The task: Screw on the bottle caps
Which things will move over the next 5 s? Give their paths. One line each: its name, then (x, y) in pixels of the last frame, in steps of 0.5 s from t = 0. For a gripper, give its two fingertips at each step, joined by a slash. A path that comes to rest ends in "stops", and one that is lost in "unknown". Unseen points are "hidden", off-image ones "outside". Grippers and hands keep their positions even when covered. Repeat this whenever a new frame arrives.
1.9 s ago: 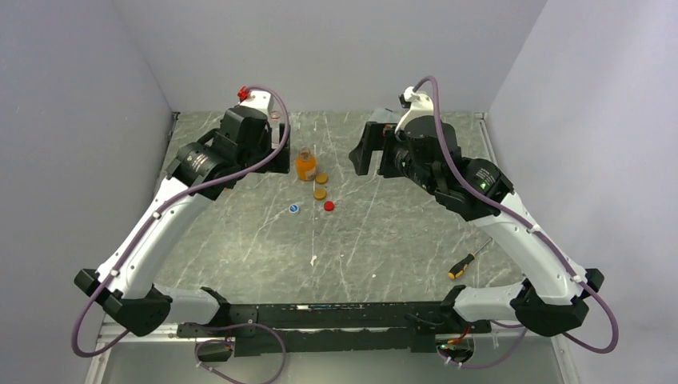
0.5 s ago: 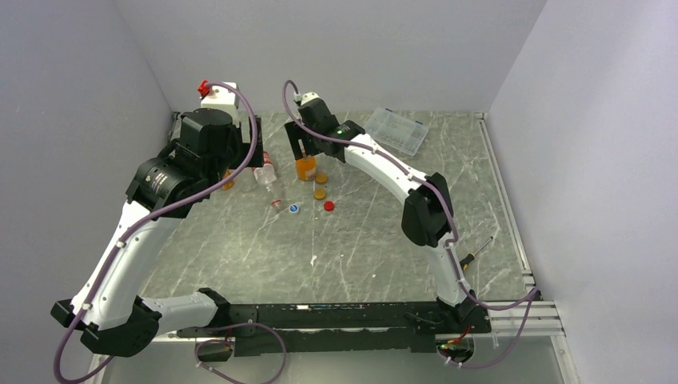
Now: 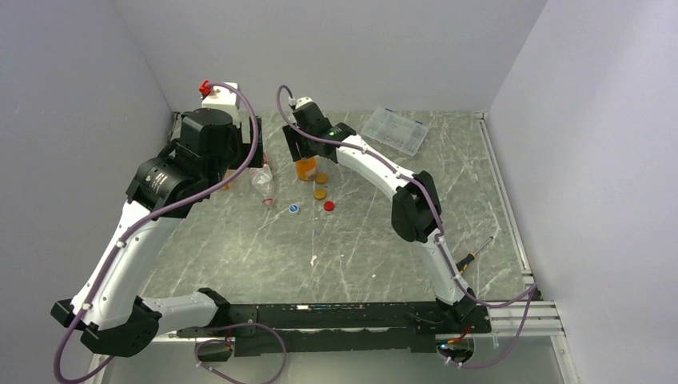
orange juice bottle: (306, 165) (306, 165) (310, 161) (330, 178) (325, 174) (324, 169) (322, 165) (310, 157) (280, 141) (263, 133) (264, 134)
robot's left gripper: (216, 142)/(257, 145) (219, 147)/(259, 150) (250, 160)/(284, 170) (292, 163)/(314, 188) (312, 166)/(326, 196) (317, 166)/(327, 193) (323, 171)/(329, 189) (304, 163)/(317, 177) (261, 147)/(282, 156) (250, 145)/(272, 154) (249, 146)/(272, 154)
robot's right gripper: (296, 154)/(314, 147) (300, 156)/(311, 152) (307, 151)/(317, 148) (335, 155)/(344, 154) (334, 159)/(342, 158) (331, 158)/(339, 157) (333, 156)/(340, 155) (335, 146)/(360, 145) (333, 168)/(357, 167) (308, 192)/(328, 186) (313, 195)/(328, 190)

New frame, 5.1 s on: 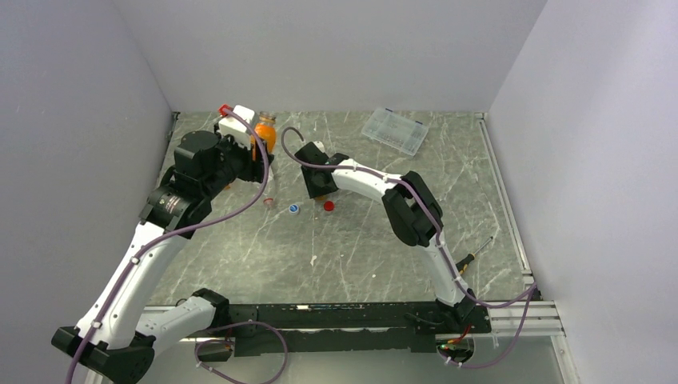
orange juice bottle: (265, 135) (298, 158) (320, 184) (322, 191) (320, 194) (319, 196) (318, 195) (320, 184) (323, 172) stops
orange bottle cap: (320, 195) (342, 182) (366, 162) (347, 171) (340, 178) (335, 183) (333, 183) (333, 171) (333, 159) stops
robot's left gripper: (251, 146)/(273, 155) (291, 167)/(304, 182) (314, 191)/(318, 208) (319, 195)/(318, 214) (318, 197)/(317, 215) (317, 200)/(316, 218) (314, 198)/(317, 216) (310, 184)/(321, 203) (311, 170)/(325, 187) (312, 167)/(327, 182) (317, 164)/(332, 180)
robot's right gripper: (316, 195)/(326, 192) (345, 171)/(355, 170) (361, 158)/(367, 157) (347, 169)/(349, 167) (338, 179)/(340, 177) (334, 183)/(337, 179) (330, 182)/(335, 177) (327, 168)/(334, 168) (328, 154)/(337, 157) (326, 149)/(336, 152) (320, 151)/(347, 156)

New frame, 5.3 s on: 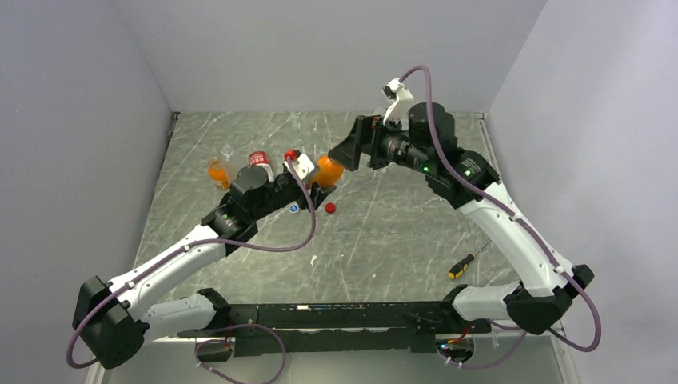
orange juice bottle: (328, 172) (328, 193) (328, 203) (328, 204) (328, 202) (328, 196) (323, 187) (316, 180) stops
orange bottle cap: (335, 160) (338, 180) (340, 189) (339, 189) (338, 187) (337, 180) (331, 173) (325, 168) stops
robot's left gripper: (321, 167)/(335, 186) (328, 195)/(331, 216) (329, 204)/(329, 226) (330, 204)/(329, 225) (330, 204)/(330, 225) (330, 198)/(328, 218) (323, 187)/(328, 205) (307, 172)/(318, 191) stops
robot's right gripper: (331, 151)/(358, 146) (346, 176)/(354, 155) (345, 191)/(345, 172) (338, 194)/(338, 180) (337, 191)/(337, 181) (331, 183)/(334, 172) (325, 170)/(331, 161) (316, 160)/(338, 152) (316, 163)/(337, 160) (320, 165)/(336, 163) (321, 166)/(333, 165)

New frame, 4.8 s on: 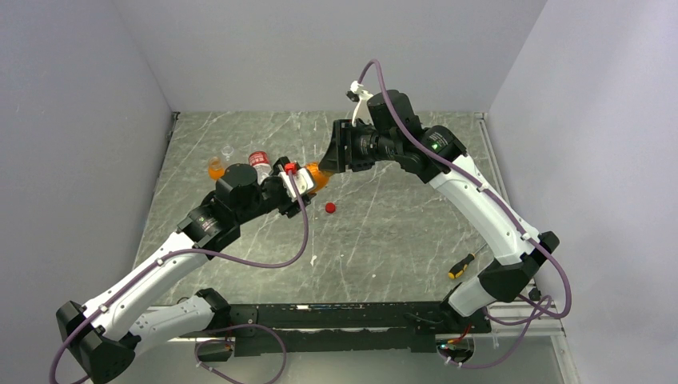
orange juice bottle: (315, 177) (316, 180) (318, 186) (318, 187) (314, 184) (314, 186) (315, 195) (316, 205) (316, 202) (314, 192) (312, 182)
orange bottle cap: (325, 168) (327, 169) (330, 173) (330, 176) (325, 174) (325, 175) (327, 184) (326, 191) (324, 189) (322, 180) (320, 172)
robot's left gripper: (304, 171)/(315, 193) (305, 173)/(317, 194) (314, 183)/(324, 205) (309, 183)/(318, 205) (304, 178)/(315, 200) (306, 181)/(316, 202) (314, 194)/(321, 216) (319, 207)/(320, 229) (313, 194)/(319, 216) (298, 178)/(310, 198) (298, 176)/(310, 196)
robot's right gripper: (320, 166)/(335, 164) (322, 167)/(334, 165) (328, 177)/(337, 171) (321, 162)/(341, 156) (319, 170)/(333, 167) (321, 171)/(331, 168) (324, 183)/(331, 176) (323, 194)/(325, 184) (312, 194)/(323, 169) (312, 159)/(336, 151) (308, 169)/(329, 164)

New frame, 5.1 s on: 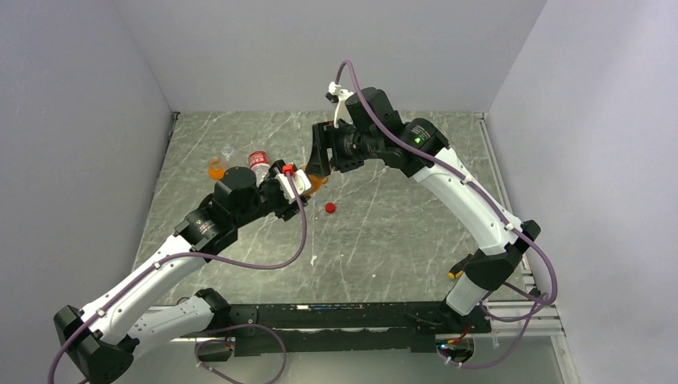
orange juice bottle: (311, 180) (312, 180) (312, 188) (314, 192) (315, 183) (315, 169) (324, 159) (325, 176) (325, 200) (325, 212) (325, 206)
orange bottle cap: (320, 171) (320, 170) (321, 175) (322, 176) (321, 167) (320, 156) (332, 144) (333, 161) (333, 186) (334, 197) (333, 192)
robot's left gripper: (298, 175)/(310, 196) (298, 176)/(310, 196) (308, 188)/(318, 208) (316, 192)/(323, 212) (312, 184)/(322, 202) (306, 167)/(321, 183) (310, 158)/(326, 174) (320, 175)/(331, 192) (329, 209)/(327, 230) stops
robot's right gripper: (308, 170)/(328, 164) (316, 168)/(325, 166) (317, 176)/(326, 170) (317, 177)/(324, 169) (313, 167)/(321, 161) (315, 151)/(326, 150) (313, 148)/(341, 151) (339, 162)/(366, 143) (337, 202)/(348, 174) (331, 203)/(338, 180) (331, 198)/(335, 187)

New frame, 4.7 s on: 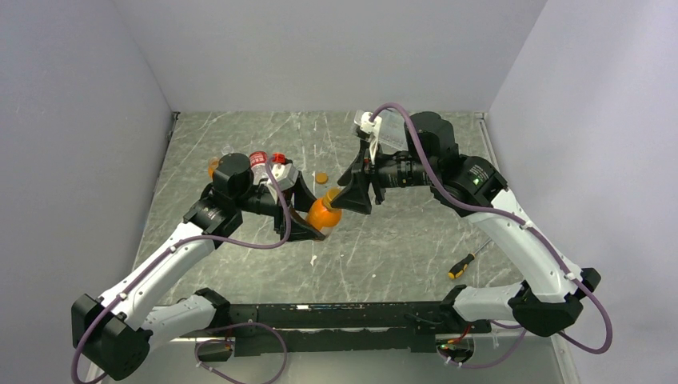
orange juice bottle: (325, 212) (324, 202) (321, 177) (325, 168) (324, 190) (323, 200) (324, 191) (324, 182) (325, 173) stops
orange bottle cap: (334, 197) (333, 188) (329, 165) (329, 156) (329, 175) (326, 183) (327, 176) (328, 169) (330, 159) stops
robot's left gripper: (328, 216)/(324, 236) (326, 206)/(326, 226) (316, 173)/(326, 192) (317, 164)/(330, 182) (327, 197)/(326, 215) (328, 208)/(322, 226) (328, 208)/(322, 226) (324, 188)/(328, 205) (317, 171)/(329, 188) stops
robot's right gripper: (331, 202)/(338, 182) (330, 193)/(335, 182) (322, 158)/(333, 155) (323, 149)/(351, 150) (341, 185)/(358, 162) (326, 192)/(333, 172) (322, 186)/(324, 179) (322, 167)/(330, 162) (324, 153)/(337, 154) (326, 151)/(350, 150) (325, 160)/(338, 158)

